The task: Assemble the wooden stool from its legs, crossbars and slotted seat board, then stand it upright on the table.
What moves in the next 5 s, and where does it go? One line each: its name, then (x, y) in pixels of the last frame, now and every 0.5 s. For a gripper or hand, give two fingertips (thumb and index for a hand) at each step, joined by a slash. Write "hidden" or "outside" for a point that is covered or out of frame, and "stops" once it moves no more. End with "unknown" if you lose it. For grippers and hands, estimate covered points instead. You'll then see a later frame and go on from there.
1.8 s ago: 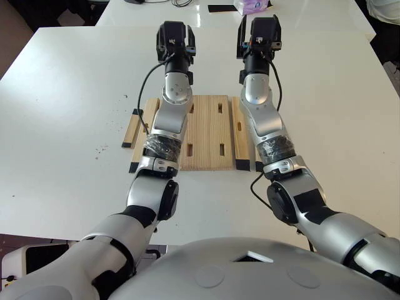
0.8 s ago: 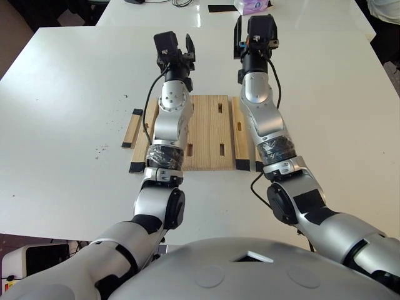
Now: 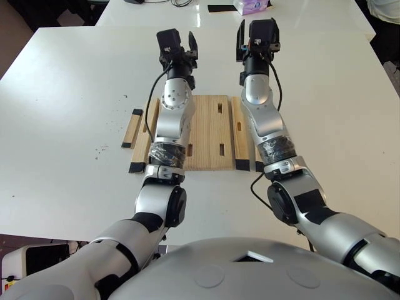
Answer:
short wooden crossbar with taped ends: (132, 128) (132, 128) (132, 128) (132, 128) (132, 128) (132, 128) (132, 128) (133, 128) (134, 128) (135, 129) (158, 48)
left gripper: (164, 34)/(190, 31) (167, 36)/(193, 34) (147, 56)/(172, 55) (127, 75)/(150, 75) (119, 100)/(139, 102) (116, 121)/(133, 126) (123, 123)/(140, 129) (129, 126)/(145, 131) (128, 130)/(141, 135) (128, 135)/(138, 138) (150, 57)/(162, 60)
right gripper: (244, 19)/(273, 17) (242, 24)/(271, 22) (241, 22)/(269, 20) (240, 21)/(268, 19) (252, 27)/(280, 27) (265, 34)/(293, 37) (266, 34)/(294, 37) (266, 35)/(294, 38) (269, 36)/(297, 40) (272, 37)/(301, 42) (240, 15)/(257, 14)
hand on the right: outside outside outside (392, 33)/(388, 39) outside outside outside (377, 22)/(373, 28) outside outside (377, 18)/(370, 25)

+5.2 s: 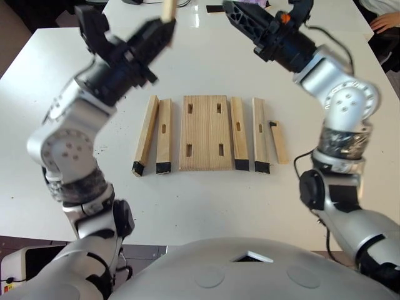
short wooden crossbar with taped ends: (169, 7) (204, 34) (224, 60) (230, 71) (232, 73) (253, 95) (274, 116) (274, 117) (274, 115) (272, 111) (268, 113)
left gripper: (162, 18)/(175, 21) (186, 57)/(197, 70) (202, 80)/(210, 94) (207, 88)/(215, 103) (208, 82)/(215, 98) (208, 61)/(220, 67) (208, 44)/(226, 41) (212, 51)/(228, 49) (215, 55)/(232, 53) (218, 56)/(235, 54) (221, 57)/(237, 54)
right gripper: (223, 4)/(234, 1) (231, 37)/(227, 22) (226, 51)/(220, 34) (224, 58)/(221, 46) (227, 60)/(226, 50) (247, 89)/(247, 78) (267, 118)/(267, 106) (267, 119)/(267, 108) (266, 116)/(267, 105) (264, 112)/(265, 102) (260, 114)/(260, 104)
hand on the right: (377, 18)/(370, 25) (382, 24)/(376, 29) (381, 24)/(375, 29) stops

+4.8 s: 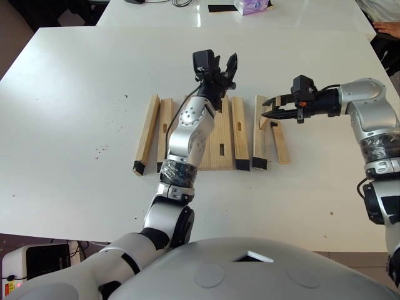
right gripper: (261, 114)/(262, 104) (258, 114)/(258, 104) (255, 113)/(256, 103) (255, 121)/(258, 109) (259, 130)/(265, 115) (269, 104)/(276, 87) (270, 66)/(283, 52) (266, 50)/(281, 41) (270, 25)/(288, 14) (256, 63)/(271, 54) (265, 61)/(279, 49)

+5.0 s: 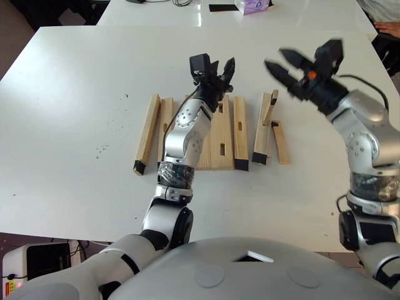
short wooden crossbar with taped ends: (270, 107) (268, 107) (267, 107) (264, 108) (262, 108) (262, 108) (263, 108) (266, 111) (265, 89) (261, 50) (256, 10)
slotted wooden leg with black tip: (239, 133) (239, 133) (239, 133) (239, 133) (239, 133) (239, 133) (239, 133) (237, 140) (235, 145) stops
slotted wooden leg with black tip: (262, 128) (262, 128) (261, 127) (260, 128) (259, 128) (259, 128) (260, 128) (261, 130) (258, 110) (251, 77) (244, 43)
short wooden crossbar with one black corner: (280, 142) (280, 142) (280, 142) (280, 142) (280, 142) (280, 142) (281, 143) (286, 145) (290, 145) stops
left gripper: (218, 61)/(234, 58) (212, 59)/(228, 55) (207, 58)/(222, 52) (208, 53)/(223, 48) (209, 49)/(224, 43) (208, 51)/(224, 44) (209, 51)/(225, 45) (209, 50)/(225, 43) (203, 38)/(220, 33) (195, 21)/(213, 18) (187, 3)/(206, 3)
right gripper: (265, 61)/(279, 49) (256, 102)/(268, 90) (246, 142)/(256, 131) (251, 138)/(263, 127) (255, 134)/(269, 122) (251, 140)/(268, 127) (255, 143)/(270, 130) (264, 147)/(278, 136) (267, 132)/(278, 119) (263, 104)/(273, 88) (259, 77)/(267, 57)

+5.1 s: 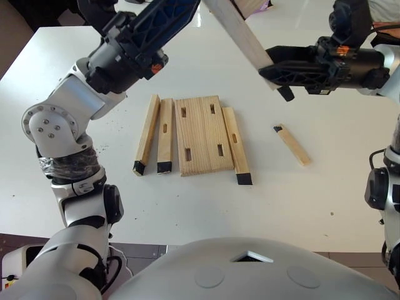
short wooden crossbar with taped ends: (255, 2) (262, 9) (250, 36) (224, 77) (196, 106) (197, 119) (199, 125) (205, 126) (209, 126) (210, 125) (213, 124)
slotted wooden seat board: (202, 135) (202, 135) (202, 135) (202, 135) (202, 135) (202, 135) (203, 134) (206, 130) (208, 127) (211, 127) (212, 126)
slotted wooden leg with black tip: (242, 36) (234, 50) (214, 70) (186, 95) (155, 110) (156, 120) (158, 126) (166, 126) (172, 125) (172, 122) (175, 122)
left gripper: (185, 0)/(204, 0) (190, 0)/(208, 0) (186, 24)/(200, 28) (176, 63)/(184, 74) (159, 89)/(163, 107) (162, 102)/(166, 120) (164, 109)/(167, 127) (172, 111)/(175, 130) (179, 113)/(182, 132) (180, 111)/(181, 130) (183, 110)/(184, 129)
right gripper: (259, 71)/(266, 51) (257, 87)/(262, 65) (261, 91)/(271, 70) (271, 86)/(288, 69) (282, 86)/(305, 74) (292, 74)/(316, 70) (290, 75)/(314, 71) (280, 82)/(303, 79) (272, 87)/(293, 85) (270, 88)/(292, 86) (269, 93)/(291, 92)

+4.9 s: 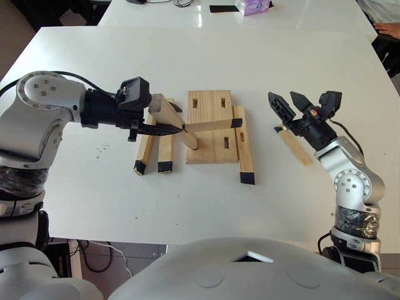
short wooden crossbar with taped ends: (212, 126) (216, 120) stops
slotted wooden leg with black tip: (174, 122) (178, 118) (179, 114) stops
left gripper: (182, 111)/(183, 130) (186, 106)/(188, 125) (176, 84)/(183, 114) outside (127, 117)/(149, 122) (128, 124)/(150, 131) (132, 134)/(150, 140) (136, 140)/(149, 146) outside outside outside
right gripper: (269, 92)/(291, 92) (269, 93)/(291, 94) (272, 91)/(293, 92) (275, 92)/(297, 94) (289, 92)/(311, 96) (295, 95)/(317, 101) (292, 98)/(314, 105) (291, 99)/(313, 106) (272, 73)/(294, 78) (242, 27)/(263, 29) (224, 0)/(245, 0)

